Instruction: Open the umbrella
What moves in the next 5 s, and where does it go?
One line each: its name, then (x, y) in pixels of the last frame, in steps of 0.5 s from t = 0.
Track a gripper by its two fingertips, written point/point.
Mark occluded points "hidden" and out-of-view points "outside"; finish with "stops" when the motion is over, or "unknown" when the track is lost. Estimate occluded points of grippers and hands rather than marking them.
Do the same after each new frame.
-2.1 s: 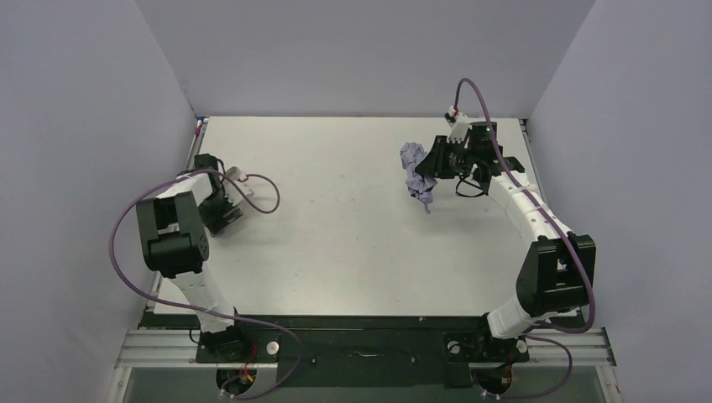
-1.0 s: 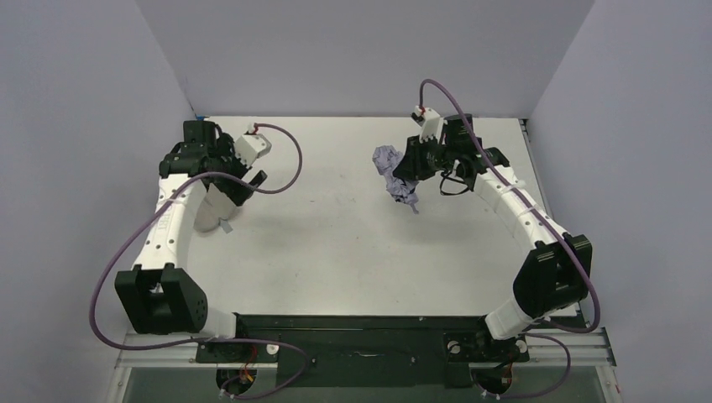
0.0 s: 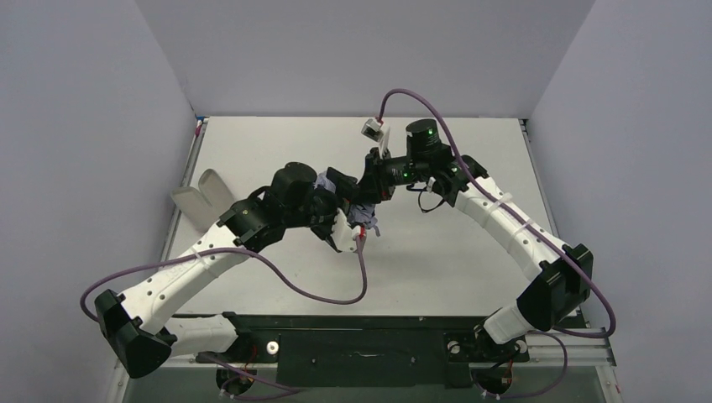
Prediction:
lavender folding umbrella with black lining: (348, 201) (347, 203) (335, 178) (334, 149) (337, 149) (337, 148) (342, 157) (344, 160) (345, 163) (349, 167) (357, 171)
robot's left gripper: (357, 182)/(348, 217) (349, 204)/(347, 208) (331, 185)/(332, 193) (326, 153)/(330, 158) (336, 152)/(339, 157) (338, 152)/(341, 156) (344, 159)/(347, 164) (345, 162)/(347, 167) (346, 167)/(348, 172) (343, 175)/(345, 180) (338, 173)/(352, 198)
robot's right gripper: (347, 200)/(348, 199) (348, 209)/(349, 208) (377, 144)/(389, 137) (381, 123)/(394, 115) (350, 133)/(357, 126) (350, 129)/(353, 127) (350, 119)/(354, 114) (351, 132)/(355, 129) (358, 132)/(361, 129) (371, 118)/(373, 116) (372, 118)/(375, 116)

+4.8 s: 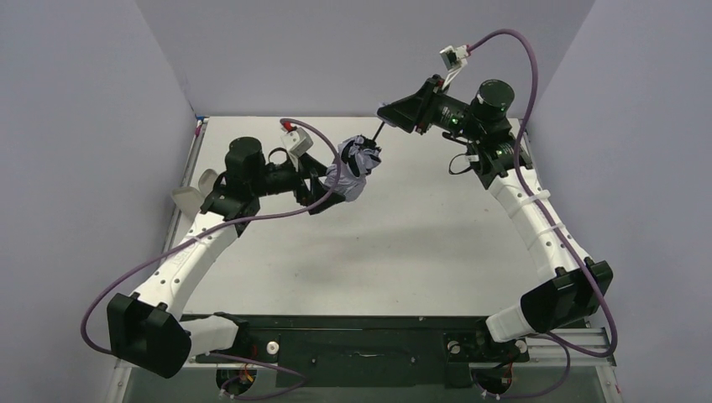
lavender folding umbrella with black lining: (356, 164) (358, 185) (357, 188) (357, 194) (358, 208) (364, 195) (366, 193) (369, 193) (372, 197) (369, 193) (365, 187)
robot's left gripper: (334, 173)/(346, 196) (353, 172)/(369, 202) (364, 174)/(374, 187) (367, 188)/(372, 195) (365, 202)/(370, 209) (371, 189)/(376, 195) (375, 185)/(380, 191) (378, 187)/(382, 193) (379, 208)/(382, 214) (372, 219)/(376, 226) (366, 211)/(370, 218)
robot's right gripper: (377, 112)/(380, 110) (366, 136)/(370, 133) (365, 141)/(369, 137) (364, 143)/(368, 140) (367, 128)/(382, 116) (366, 152)/(380, 145) (366, 141)/(372, 139) (360, 137)/(367, 134) (365, 112)/(370, 110) (372, 92)/(376, 91) (367, 84)/(371, 84)

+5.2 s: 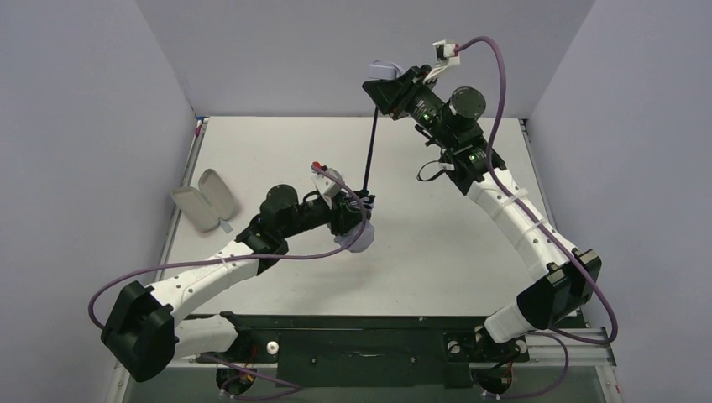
lavender folding umbrella with black lining: (363, 184) (370, 183) (371, 181) (365, 168) (365, 164) (367, 166) (371, 164) (368, 167) (366, 168) (365, 168) (349, 171)
robot's left gripper: (366, 209)/(371, 216) (372, 218)/(376, 224) (372, 220)/(376, 227) (372, 186)/(376, 192) (375, 180)/(379, 187) (377, 183)/(380, 190) (329, 154)/(342, 171) (338, 182)/(342, 190) (346, 188)/(347, 191) (349, 187)/(349, 187) (352, 183)/(352, 183)
robot's right gripper: (366, 81)/(370, 81) (388, 49)/(389, 49) (385, 63)/(397, 60) (374, 114)/(386, 110) (364, 152)/(373, 147) (362, 158)/(363, 158) (372, 146)/(372, 146) (368, 146)/(369, 146) (363, 152)/(363, 152) (361, 148)/(362, 148) (347, 151)/(347, 151)

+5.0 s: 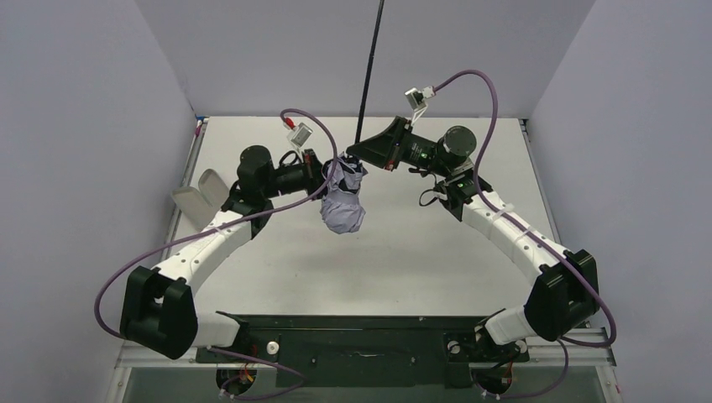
lavender folding umbrella with black lining: (348, 171) (343, 171) (354, 180) (353, 191) (345, 200) (341, 199) (344, 205) (347, 215) (351, 217) stops
robot's left gripper: (353, 184)/(353, 184) (341, 180)/(348, 183) (299, 166)/(318, 175) (337, 126)/(353, 150) (355, 131)/(359, 135) (368, 139)/(368, 139) (372, 188)/(373, 189) (371, 191)/(371, 191) (364, 189)/(364, 189) (367, 191)/(367, 191) (366, 181)/(366, 182)
robot's right gripper: (347, 151)/(347, 151) (351, 144)/(351, 144) (359, 155)/(359, 154) (359, 167)/(359, 167) (355, 179)/(356, 178) (369, 182)/(380, 169) (392, 203)/(402, 192) (368, 217)/(380, 206) (390, 213)/(402, 204) (395, 212)/(407, 199) (388, 235)/(391, 230)

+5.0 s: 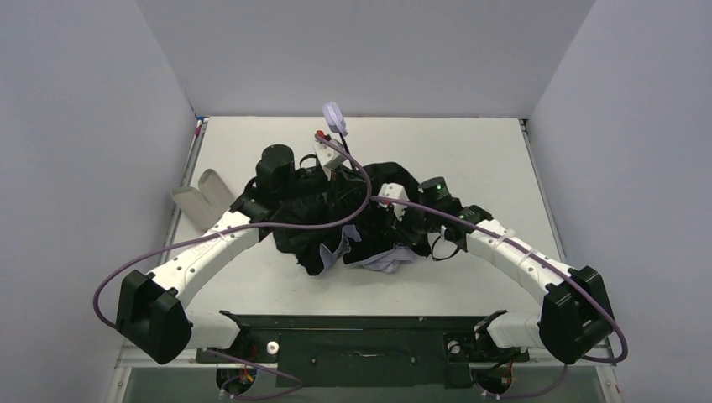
lavender folding umbrella with black lining: (354, 213) (356, 213) (363, 219) (359, 220) (363, 213) (364, 217) (366, 220) (377, 209) (379, 204) (374, 205) (370, 207)
robot's left gripper: (366, 180)/(366, 180) (368, 171)/(368, 172) (376, 179)/(376, 179) (339, 162)/(351, 187) (352, 199)/(356, 208) (361, 242)/(362, 245) (362, 253)/(363, 255) (371, 243)/(371, 245) (357, 212)/(365, 227) (383, 198)/(387, 206) (404, 231)/(405, 244)
robot's right gripper: (389, 238)/(391, 232) (400, 233)/(408, 218) (358, 197)/(365, 187) (362, 187)/(362, 187) (360, 177)/(360, 177) (359, 181)/(360, 180) (370, 171)/(370, 171) (385, 150)/(386, 149) (381, 151)/(382, 151) (377, 152)/(378, 151) (374, 148)/(375, 148)

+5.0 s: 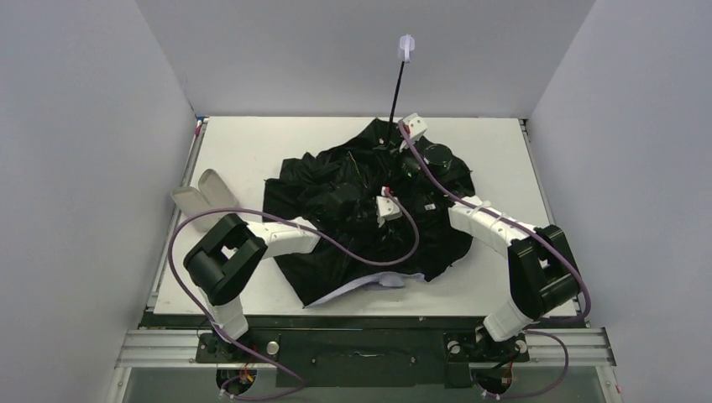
robot's left gripper: (402, 227)/(404, 241) (400, 262)/(399, 276) (387, 191)/(392, 206) (363, 233)/(367, 237) (353, 212)/(362, 217) (338, 180)/(348, 183) (338, 196)/(348, 195) (327, 202)/(336, 199) (320, 178)/(338, 178) (289, 141)/(315, 151) (290, 163)/(314, 167)
robot's right gripper: (374, 149)/(375, 149) (374, 143)/(375, 142) (373, 147)/(374, 147) (373, 147)/(374, 147) (366, 153)/(376, 147) (394, 160)/(405, 156) (399, 193)/(403, 193) (420, 200)/(429, 203) (416, 170)/(432, 170) (424, 135)/(450, 119) (413, 191)/(413, 152)

